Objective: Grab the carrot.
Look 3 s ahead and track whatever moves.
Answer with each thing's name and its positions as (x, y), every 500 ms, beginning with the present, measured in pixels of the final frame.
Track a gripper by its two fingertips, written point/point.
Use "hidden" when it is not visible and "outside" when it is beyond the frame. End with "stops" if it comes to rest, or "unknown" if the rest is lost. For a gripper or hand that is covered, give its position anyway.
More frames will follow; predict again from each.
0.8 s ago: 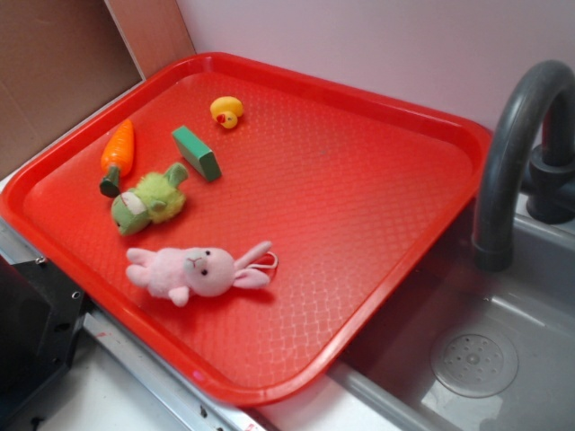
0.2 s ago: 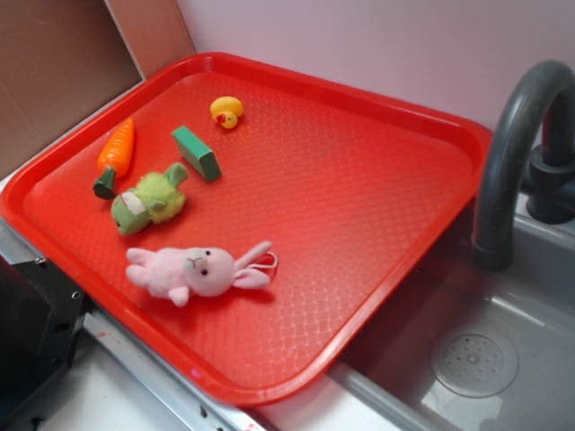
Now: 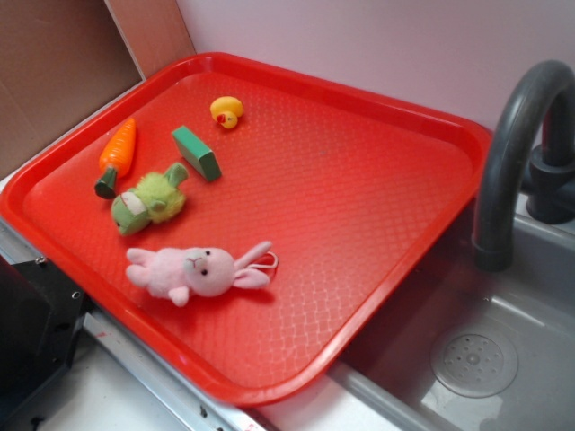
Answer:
orange toy carrot: (116, 157) (116, 157) (116, 157) (116, 157) (116, 157) (106, 154) (96, 152)
robot's right gripper: outside outside (38, 84)/(101, 66) (71, 129)/(131, 117) (94, 156)/(151, 147) (103, 157)/(145, 150) (91, 145)/(129, 135)

